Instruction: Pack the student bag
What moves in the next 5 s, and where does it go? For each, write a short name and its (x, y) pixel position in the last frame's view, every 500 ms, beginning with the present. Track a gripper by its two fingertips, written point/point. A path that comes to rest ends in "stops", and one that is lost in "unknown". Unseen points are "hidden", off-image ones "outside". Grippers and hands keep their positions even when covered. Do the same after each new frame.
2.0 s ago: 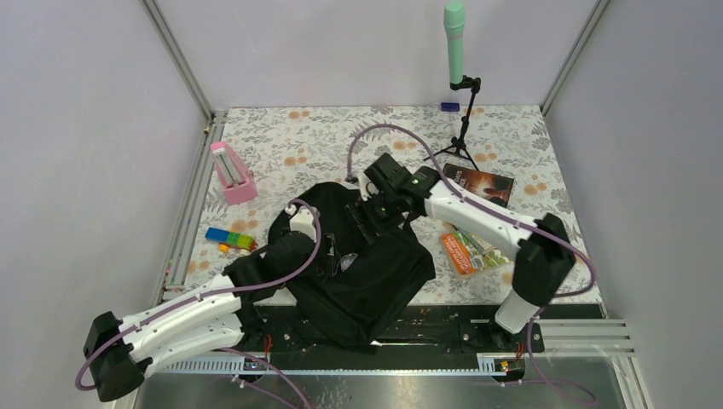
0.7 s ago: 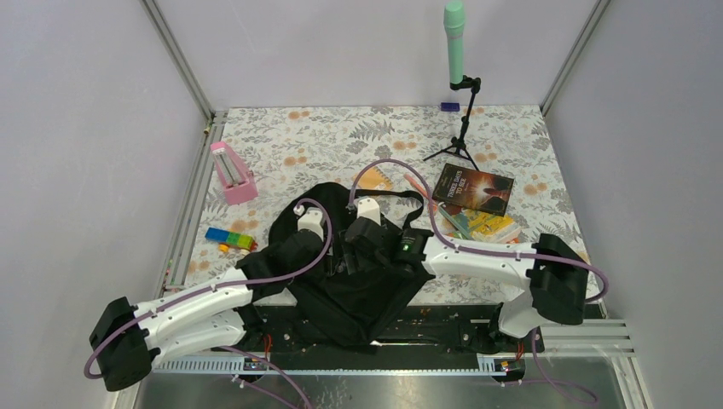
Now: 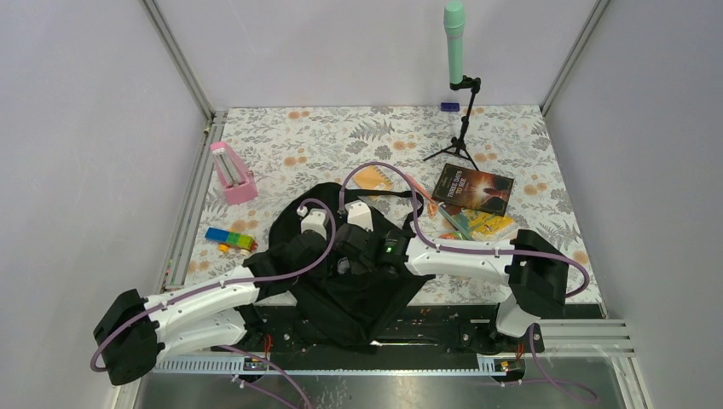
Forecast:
black backpack: (349, 260) (337, 249) (309, 225) (301, 224) (295, 226) (297, 228) (304, 233) (310, 237) (312, 238) (315, 239) (323, 240)
small shiny bluish item: (343, 266) (337, 253) (322, 225) hidden hidden hidden hidden hidden hidden hidden hidden
thin orange pen: (443, 217) (443, 217) (443, 217) (443, 217) hidden hidden hidden (443, 217) (443, 217) (443, 217) (420, 219)
robot's left gripper: (331, 259)/(333, 260) (322, 239)/(322, 239) (305, 208)/(305, 208) (296, 201)/(296, 201) (284, 198)/(284, 198) (294, 202)/(294, 202) (297, 205)/(297, 205) (300, 206)/(300, 206) (301, 207)/(301, 207) (304, 208)/(304, 208) (311, 212)/(311, 212)
robot's right gripper: (352, 260)/(358, 258) (356, 243)/(356, 243) (353, 213)/(353, 213) (371, 225)/(380, 223) (408, 222)/(432, 219) (423, 215)/(442, 214) (421, 215)/(438, 216) (426, 210)/(443, 213) (426, 207)/(440, 209) (429, 209)/(439, 210) (427, 220)/(437, 221)

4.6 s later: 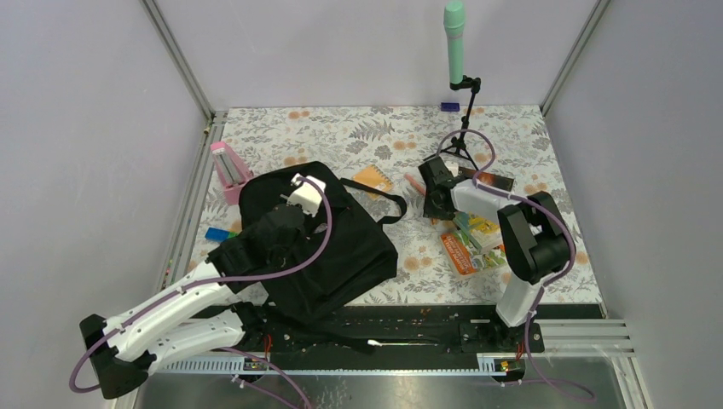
black backpack: (315, 240) (326, 240) (338, 240) (342, 240) (342, 240) (342, 239) (341, 239) (336, 238) (323, 236) stops
thin orange pen: (443, 217) (412, 220) (380, 223) (361, 226) (352, 229) (343, 232) hidden hidden hidden hidden hidden
robot's left gripper: (305, 208)/(305, 208) (319, 215)/(319, 215) (331, 218)/(331, 218) (332, 220)/(332, 220) (331, 219)/(331, 219) (329, 219)/(329, 219) (329, 219)/(329, 219) (320, 214)/(320, 214) (306, 206)/(306, 206) stops
robot's right gripper: (431, 216)/(441, 217) (420, 218)/(430, 218) (380, 220)/(389, 219) (342, 216)/(352, 215) (336, 216)/(345, 214) (340, 226)/(348, 224) (336, 229)/(355, 223) (356, 221)/(378, 213) (413, 203)/(434, 202) (417, 194)/(433, 191) (413, 189)/(426, 186)

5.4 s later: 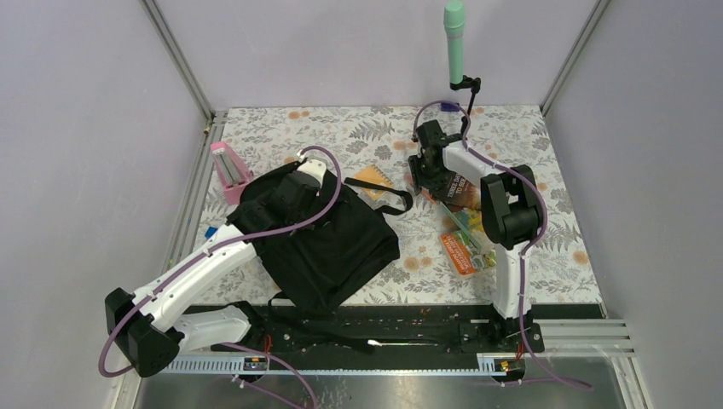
black backpack: (320, 236) (320, 236) (320, 236) (320, 236) (322, 237) (324, 238) (327, 239) (331, 240) stops
salmon-pink marker pen: (420, 189) hidden hidden hidden hidden (406, 201) (390, 210) (365, 223) (340, 237) (337, 242) (342, 239)
robot's left gripper: (305, 210)/(305, 210) (305, 210)/(305, 210) (305, 210)/(305, 210) (305, 210)/(305, 210) (305, 210)/(305, 210) (309, 212)/(309, 212) (320, 224)/(320, 224) (331, 230)/(331, 230) stops
robot's right gripper: (416, 193)/(430, 191) (415, 199)/(425, 198) (417, 206)/(424, 205) (419, 206)/(425, 205) (421, 208)/(424, 208) (419, 213)/(422, 213) (390, 249)/(393, 250) (353, 259)/(355, 260) (336, 254)/(337, 256) (332, 255)/(334, 258) (334, 248)/(335, 251)

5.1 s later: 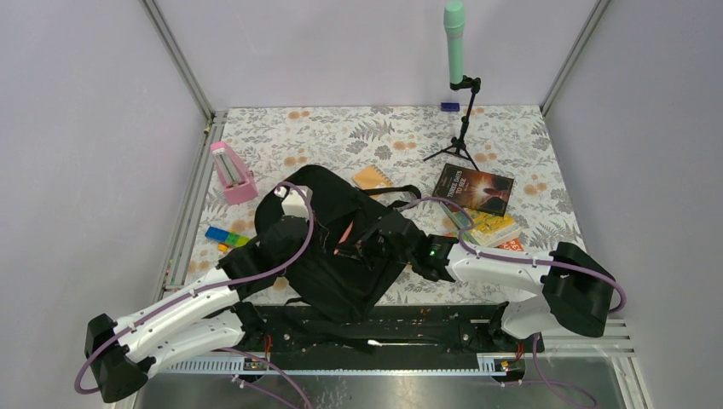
black backpack: (334, 241) (334, 242) (334, 243) (332, 243) (321, 242) (309, 241) (304, 241) stops
orange spiral notepad: (373, 181) (373, 181) (373, 181) (373, 181) (373, 181) (373, 181) (373, 181) (373, 181) (373, 181) (372, 179) (389, 189)
robot's left gripper: (327, 230)/(327, 230) (329, 232)/(329, 232) (329, 232)/(329, 232) (321, 229)/(321, 229) (298, 225)/(298, 225) (291, 214)/(291, 214) (283, 214)/(283, 214) stops
robot's right gripper: (336, 246)/(337, 249) (345, 235)/(346, 238) (343, 225)/(349, 233) (351, 217)/(359, 224) (396, 212)/(417, 218) (391, 201)/(414, 199) (396, 183)/(416, 186) (387, 174)/(402, 180) (383, 174)/(395, 180) (383, 181)/(390, 183) (399, 191)/(399, 191)

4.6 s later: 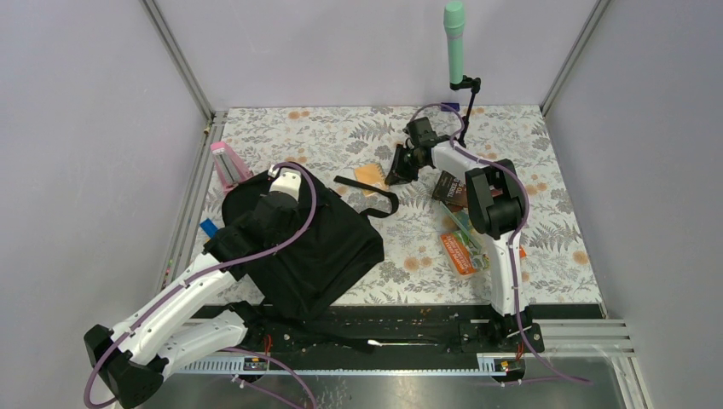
black backpack: (303, 241) (303, 241) (303, 241) (303, 241) (303, 241) (304, 241) (316, 241) (334, 238) stops
salmon-pink marker pen: hidden hidden hidden (300, 233) (301, 233) (302, 233) (314, 232) (337, 228) (343, 229) hidden hidden
orange spiral notepad: (372, 179) (395, 193) (409, 205) (409, 206) (412, 204) (416, 202) (425, 196) (405, 211) (380, 221) (369, 206) (363, 203)
robot's left gripper: (284, 216)/(284, 216) (284, 216)/(284, 216) (284, 216)/(284, 216) (285, 216)/(285, 216) (285, 216)/(285, 216) (288, 217)/(288, 217) (304, 220)/(304, 220) (330, 221)/(330, 221) (318, 220)/(343, 222) (338, 215)/(360, 216) (350, 211)/(362, 211)
robot's right gripper: (385, 181)/(389, 183) (408, 200)/(408, 200) (419, 213)/(427, 215) (414, 212)/(423, 216) (418, 214)/(423, 216) (425, 208)/(429, 210) (442, 201)/(447, 202) (419, 217)/(423, 218) (397, 223)/(401, 223) (386, 212)/(389, 211) (378, 202)/(381, 201)

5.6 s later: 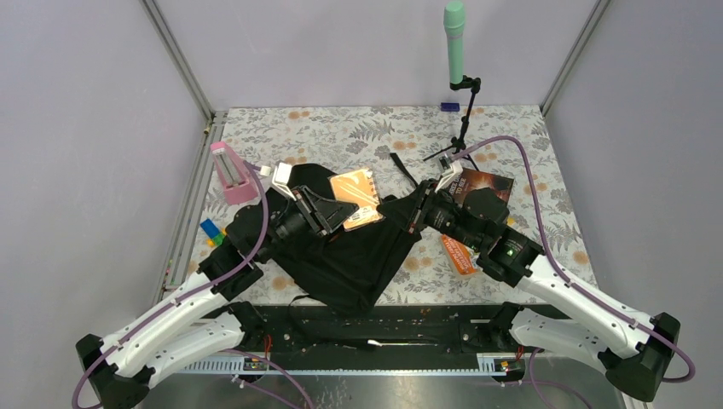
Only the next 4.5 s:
orange spiral notepad: (356, 199) (351, 200) (333, 205) (335, 210) (333, 217) (330, 223) stops
robot's left gripper: (354, 205)/(358, 205) (348, 204)/(348, 204) (331, 210)/(332, 211) (333, 213)/(334, 213) (331, 223)/(331, 223) (329, 228)/(330, 228) (326, 231)/(326, 231) (331, 236)/(332, 236) (321, 228)/(339, 232) (318, 225)/(328, 227)
robot's right gripper: (377, 206)/(380, 205) (381, 210)/(399, 205) (407, 214)/(429, 211) (409, 222)/(430, 218) (407, 225)/(427, 222) (405, 226)/(424, 223) (399, 229)/(417, 228) (395, 230)/(412, 228) stops

